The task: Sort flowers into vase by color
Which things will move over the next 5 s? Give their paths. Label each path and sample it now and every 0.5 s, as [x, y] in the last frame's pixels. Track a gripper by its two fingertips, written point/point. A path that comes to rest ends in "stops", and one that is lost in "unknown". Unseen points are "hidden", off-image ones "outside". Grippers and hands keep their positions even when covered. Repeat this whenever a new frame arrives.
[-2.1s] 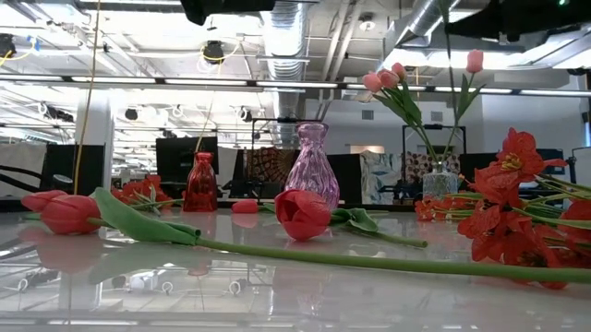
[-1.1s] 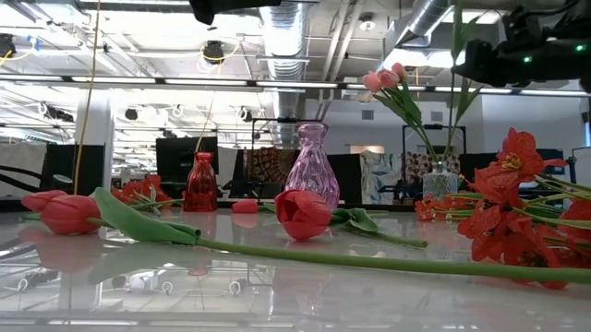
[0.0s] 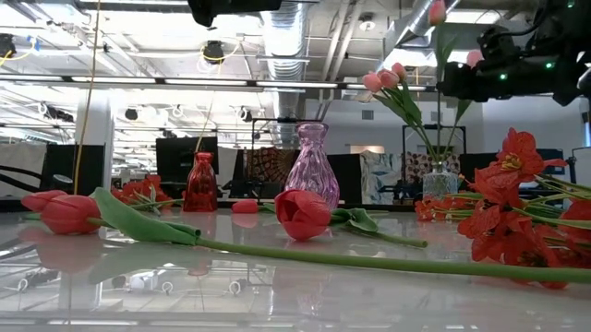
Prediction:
pink tulip: [440, 79] [432, 88] [431, 93] [432, 100] [434, 105] [434, 105] [434, 105] [434, 105] [434, 105] hidden [434, 105]
robot's left gripper: [280, 2]/outside [280, 3]/outside [279, 4]/outside [279, 4]/outside [279, 5]/outside [279, 4]/outside [281, 1]/outside outside [279, 9]/outside [289, 49]/[292, 33] [265, 75]/[270, 66]
robot's right gripper: [437, 88]/[437, 88] [431, 102]/[432, 102] [431, 108]/[431, 108] [434, 119]/[434, 119] [435, 133]/[436, 133] [432, 134]/[438, 134] [423, 149]/[434, 144] [445, 155]/[446, 159] [450, 132]/[447, 147] [403, 140]/[405, 160] [329, 161]/[347, 177]

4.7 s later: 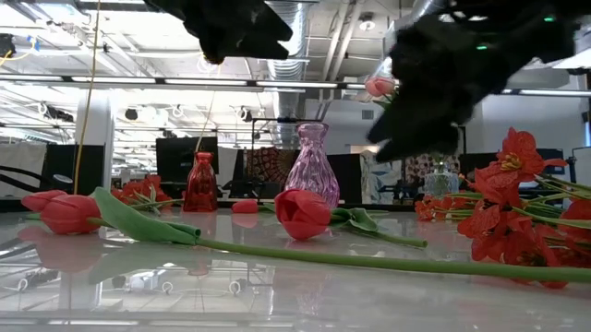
pink tulip: hidden hidden hidden hidden [319, 209] [374, 169] [384, 66] [405, 41] [418, 17] [405, 6] [396, 10]
red tulip: [338, 220] [336, 220] [336, 220] [336, 220] [371, 218] [380, 182] [452, 189] [484, 203] [510, 215] stops
purple glass vase: [312, 175] [295, 177] [288, 178] stops
robot's left gripper: [287, 53]/[291, 38] [258, 69]/[264, 63] [254, 59]/[258, 54] [248, 44]/[251, 36] [249, 44]/[252, 36] [248, 44]/[251, 37] [250, 42]/[253, 33] [250, 41]/[253, 32] outside outside outside
robot's right gripper: [366, 142]/[375, 161] [317, 154]/[336, 172] [337, 187]/[356, 201] [317, 221]/[334, 223] [359, 231]/[359, 231] [384, 167]/[384, 167] [382, 68]/[382, 68] [386, 7]/[386, 8] outside outside outside

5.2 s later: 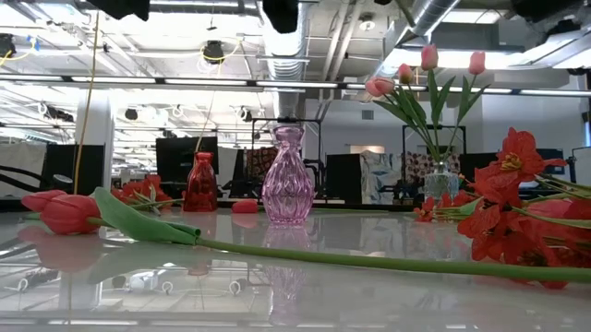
pink tulip: [403, 8] hidden hidden hidden hidden hidden hidden [331, 18] [343, 21] [349, 26] [363, 25]

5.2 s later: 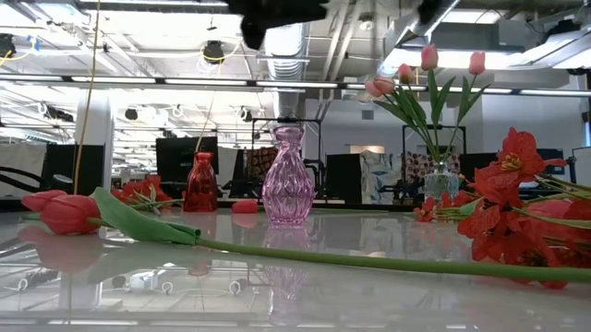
pink tulip: [373, 23] [459, 32] [462, 66] [446, 74] [441, 71] [443, 78] [438, 86] [429, 94] [428, 96] [424, 98] [422, 100]
robot's left gripper: [324, 11]/outside [296, 5]/outside [287, 20]/[292, 9] [288, 23]/[293, 14] [286, 31]/[291, 22] stops
robot's right gripper: outside [452, 31]/[453, 31] [459, 77]/[460, 77] [442, 79]/[443, 79] [438, 73]/[440, 73] [438, 87]/[439, 87] [437, 98]/[438, 98] [430, 115]/[431, 115] [429, 114]/[434, 113] [432, 117]/[447, 112] [429, 116]/[438, 106]

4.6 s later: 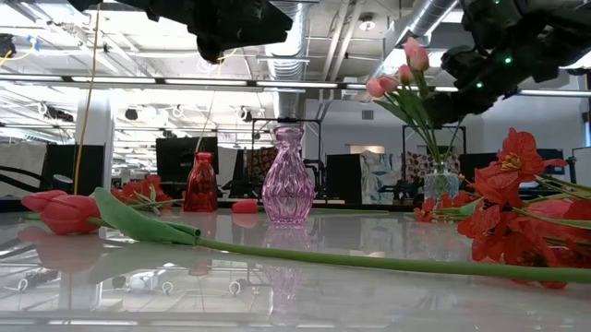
robot's left gripper: [286, 34]/[291, 25] [287, 32]/[291, 22] [288, 30]/[292, 20] [284, 39]/[282, 22] [270, 29]/[270, 11] [212, 68]/[217, 59] [176, 115]/[184, 114] [167, 149]/[176, 149] [276, 72]/[279, 63] [279, 76]/[277, 73] [248, 54]/[246, 55]
robot's right gripper: [434, 120]/[449, 113] [427, 115]/[436, 105] [435, 134]/[437, 130] [483, 109]/[475, 124] [554, 114]/[528, 129] [524, 119]/[505, 129] [502, 103]/[488, 115] [501, 100]/[488, 112] [469, 109]/[462, 114] [461, 122]/[438, 105] [490, 198]/[460, 183]

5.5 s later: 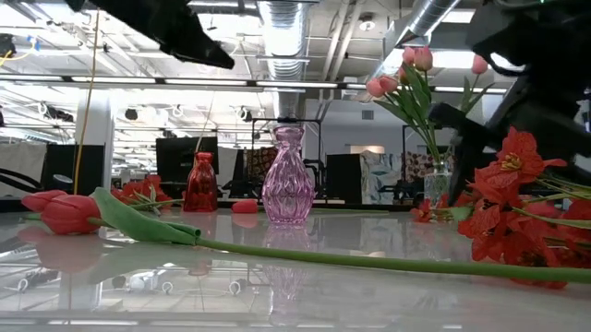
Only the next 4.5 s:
red tulip: [501, 215] [494, 216] [493, 216] [475, 210] [448, 202] hidden hidden [315, 41] [320, 39] [320, 40]
robot's left gripper: [232, 65]/[232, 63] [217, 49]/[216, 45] [222, 65]/[221, 62] [227, 63]/[227, 61] [229, 60]/[228, 58] outside [316, 2]/outside [339, 16]/[338, 6] [335, 17]/[335, 8] [335, 13]/[335, 12]
robot's right gripper: [471, 217]/[448, 204] [433, 131]/[425, 127] [463, 199]/[434, 188] [449, 223]/[427, 215] [418, 173]/[414, 171] outside outside outside outside outside

